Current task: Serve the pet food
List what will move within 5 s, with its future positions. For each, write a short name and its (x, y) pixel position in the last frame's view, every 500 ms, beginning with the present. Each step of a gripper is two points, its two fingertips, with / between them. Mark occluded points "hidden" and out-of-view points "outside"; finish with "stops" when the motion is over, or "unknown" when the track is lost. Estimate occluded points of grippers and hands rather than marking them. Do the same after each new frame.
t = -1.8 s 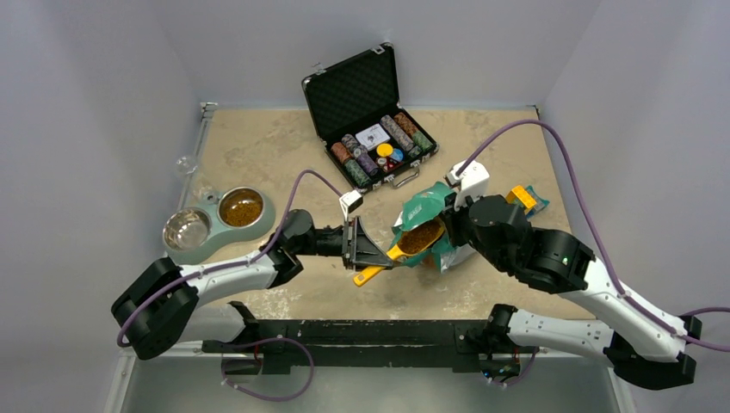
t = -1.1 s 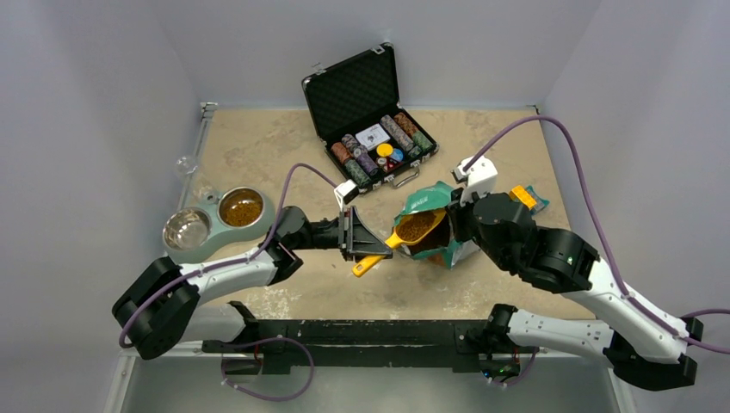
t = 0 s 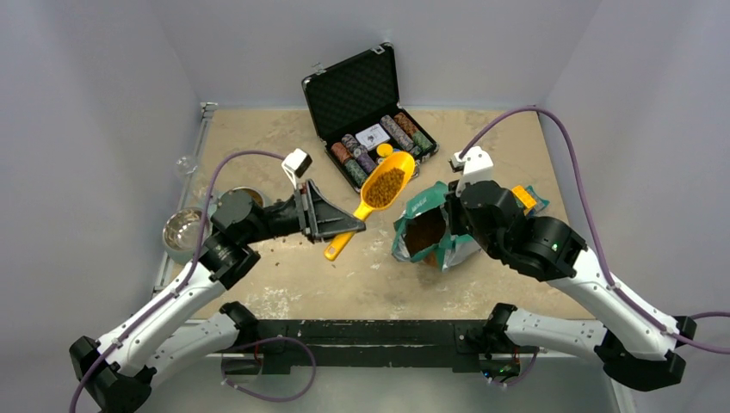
yellow plastic scoop: (375, 199) (336, 190) (296, 181) (266, 187) (242, 204) (221, 221) (216, 232) (212, 225) (207, 227) (207, 235) (209, 233)
robot's left gripper: (364, 225)/(364, 223) (343, 156)/(344, 152) (304, 178)/(305, 173) (275, 196)/(274, 192) (249, 204)/(245, 200) (238, 219)/(234, 215) (235, 232)/(233, 227) (229, 220)/(226, 215) (225, 225)/(221, 219) (226, 235)/(222, 228) (229, 234)/(225, 227)
robot's right gripper: (448, 203)/(448, 203) (450, 207)/(450, 207) (440, 216)/(440, 216) (432, 224)/(432, 224) (431, 225)/(431, 225) (430, 225)/(430, 225) (430, 226)/(430, 226) (433, 227)/(433, 227) (434, 228)/(434, 228) stops

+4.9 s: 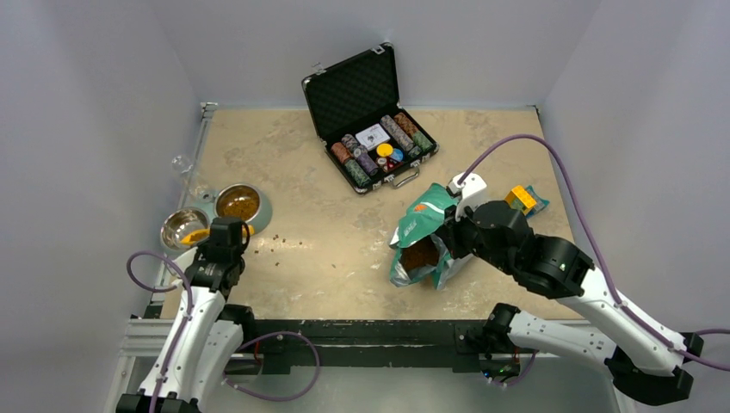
yellow plastic scoop: (209, 234) (207, 230) (204, 226) (203, 223) (202, 221) (201, 216) (243, 202) (318, 200) (330, 238) (336, 252) (337, 268)
green pet food bag: (431, 237) (432, 238) (432, 238) (432, 238) (432, 238) (432, 238) (433, 236) (437, 232) (443, 225) (445, 228) (439, 230)
robot's left gripper: (229, 234)/(225, 228) (230, 231)/(226, 225) (228, 229)/(224, 223) (231, 226)/(226, 220) (230, 223)/(226, 217) (228, 215)/(222, 209) (243, 204)/(239, 196) (328, 221)/(332, 215) (324, 258)/(330, 255) (327, 267)/(339, 260) (330, 230)/(350, 229)
robot's right gripper: (437, 229)/(437, 229) (440, 229)/(440, 229) (438, 229)/(438, 229) (438, 228)/(438, 228) (437, 228)/(437, 228) (437, 228)/(437, 228) (436, 226)/(436, 226) (437, 213)/(437, 213) (441, 204)/(441, 204) (448, 211)/(448, 211) (429, 211)/(429, 211)

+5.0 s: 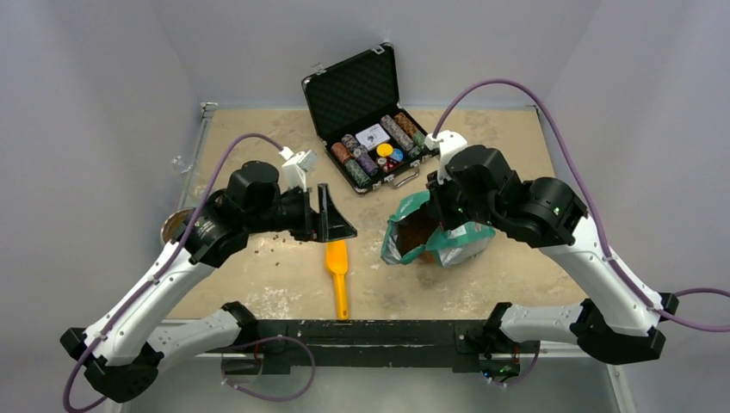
yellow plastic scoop: (338, 269) (338, 269) (338, 269) (338, 269) (338, 269) (321, 282) (303, 299) (298, 304) stops
green pet food bag: (438, 230) (436, 230) (434, 229) (400, 227) (385, 227) (380, 228) (380, 229) (380, 230) (380, 231) (379, 235) (378, 237)
robot's left gripper: (336, 230)/(356, 232) (379, 226)/(401, 238) (392, 211)/(392, 211) (360, 200)/(360, 200) (354, 200)/(354, 200) (341, 174)/(350, 172) (289, 179)/(316, 170) (359, 191)/(376, 149) (339, 218)/(352, 173) (350, 202)/(353, 194) (348, 198)/(349, 193)
robot's right gripper: (428, 210)/(428, 210) (427, 210)/(427, 210) (422, 225)/(435, 217) (392, 260)/(414, 227) (386, 244)/(397, 229) (409, 222)/(409, 222) (416, 212)/(416, 212) (413, 212)/(413, 212) (413, 213)/(413, 213) (400, 222)/(406, 208) (373, 206)/(377, 192)

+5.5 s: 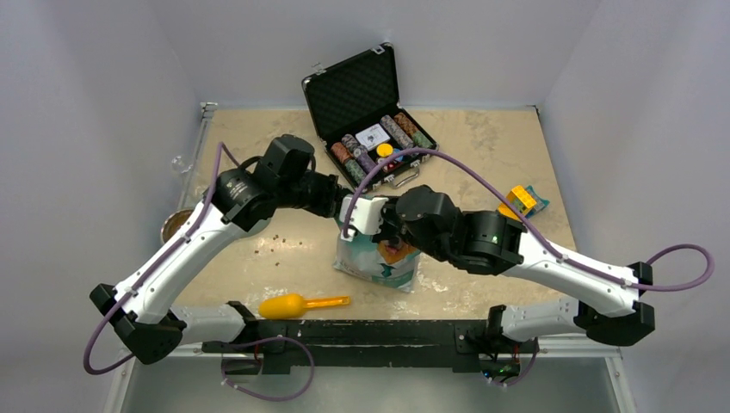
robot's left gripper: (361, 197)/(361, 197) (367, 199)/(372, 180) (368, 196)/(369, 191) (330, 198)/(333, 179) (328, 185)/(328, 185) (331, 188)/(331, 188) (336, 188)/(336, 188) (338, 190)/(338, 190) (347, 196)/(348, 183) (351, 185)/(351, 185) (350, 188)/(350, 188)
robot's right gripper: (378, 200)/(379, 198) (395, 204)/(395, 204) (393, 211)/(399, 196) (380, 212)/(385, 196) (360, 207)/(364, 191) (331, 188)/(331, 188) (350, 195)/(350, 195) (366, 199)/(366, 199) (376, 201)/(376, 201) (378, 195)/(381, 185) (383, 199)/(383, 199)

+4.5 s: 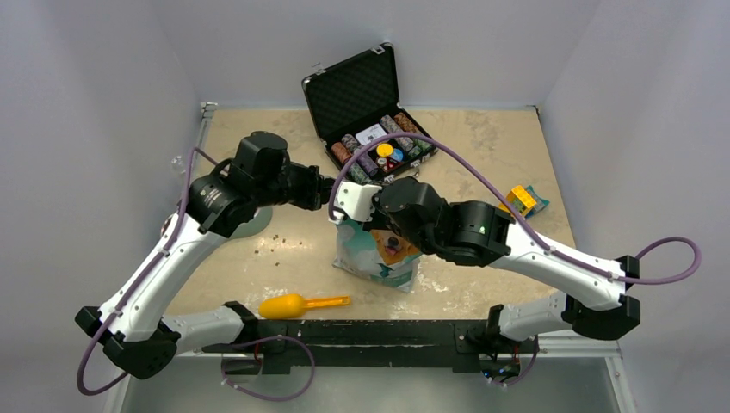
robot's left gripper: (350, 185)/(350, 185) (350, 188)/(350, 188) (343, 189)/(343, 189) (342, 192)/(342, 192) (342, 192)/(342, 192) (343, 188)/(343, 188) (344, 189)/(344, 189) (361, 193)/(364, 177) (364, 193)/(364, 193) stops
robot's right gripper: (377, 195)/(381, 185) (383, 200)/(384, 199) (399, 203)/(403, 193) (350, 198)/(352, 189) (360, 196)/(362, 191) (373, 192)/(375, 189) (380, 192)/(380, 192) (380, 195)/(380, 195) (380, 195)/(380, 195) (384, 197)/(384, 197) (394, 194)/(394, 194)

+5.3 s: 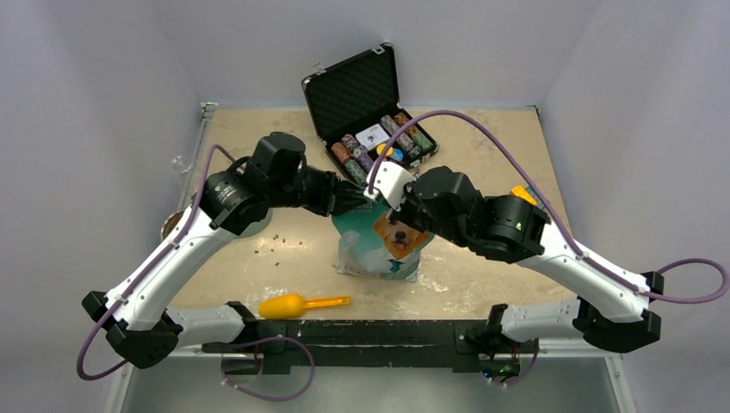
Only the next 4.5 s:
robot's left gripper: (366, 200)/(368, 191) (388, 193)/(389, 189) (386, 192)/(386, 192) stops
robot's right gripper: (399, 197)/(399, 197) (403, 199)/(403, 199) (398, 194)/(402, 185) (388, 190)/(388, 190) (395, 194)/(397, 191) (402, 193)/(402, 193) (412, 195)/(412, 195) (417, 196)/(417, 196) (425, 197)/(426, 195) (431, 197)/(433, 194)

